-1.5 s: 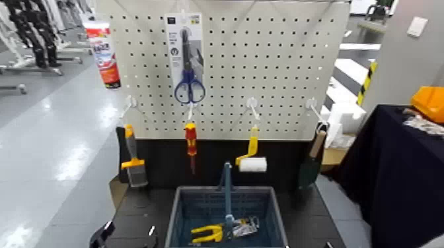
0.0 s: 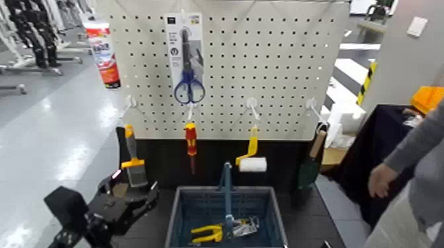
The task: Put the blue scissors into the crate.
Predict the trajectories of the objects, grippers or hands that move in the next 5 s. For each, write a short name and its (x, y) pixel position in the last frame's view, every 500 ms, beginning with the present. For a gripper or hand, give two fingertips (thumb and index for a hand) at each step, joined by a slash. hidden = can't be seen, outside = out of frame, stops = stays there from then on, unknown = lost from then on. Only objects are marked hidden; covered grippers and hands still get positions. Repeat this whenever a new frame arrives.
packaged blue scissors: (186, 59) (186, 59) (186, 59) (186, 59) (186, 59) (186, 59) (186, 56) (187, 53) (186, 40) (188, 47) (193, 69)
human hand: (382, 195)/(372, 196) (387, 212)/(377, 213) (393, 229)/(382, 231) (395, 232)/(385, 233) (397, 234)/(387, 235) (396, 233)/(386, 234) (395, 227)/(385, 228) (394, 220)/(384, 220) (392, 214)/(382, 214) stops
robot's left gripper: (121, 177)/(157, 188) (126, 140)/(158, 153) (138, 113)/(167, 128) (147, 90)/(176, 108) (157, 68)/(183, 88) (170, 56)/(193, 78) (182, 57)/(191, 65) (186, 58)/(187, 59) (184, 45)/(185, 46) (184, 32)/(185, 33) (188, 47)/(189, 48)
robot's right gripper: outside/(323, 247) outside/(320, 243) (280, 247)/(319, 241) (278, 245)/(317, 239) (276, 243)/(314, 237) (275, 243)/(313, 236) (274, 243)/(312, 236) stops

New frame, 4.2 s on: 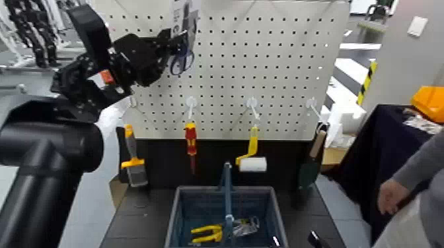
packaged blue scissors: (185, 33) (190, 55) (195, 78) (200, 116) (203, 156) (205, 182) (205, 196) (206, 203) (212, 221) (218, 226) (222, 229)
human hand: (391, 213)/(381, 212) (392, 213)/(381, 213) (392, 213)/(381, 214) (392, 214)/(382, 215) (392, 215)/(381, 216) (391, 215)/(381, 216) (391, 220)/(381, 221) (392, 229)/(383, 232) (394, 240)/(385, 241) stops
robot's left gripper: (183, 35)/(184, 36) (185, 33)/(186, 34) (192, 68)/(193, 69) (202, 124)/(203, 124) (203, 160)/(204, 160) (204, 182)/(205, 183) (205, 196)/(205, 196) (205, 198)/(205, 199) (195, 195)/(209, 204) (184, 193)/(209, 210) (146, 199)/(183, 211)

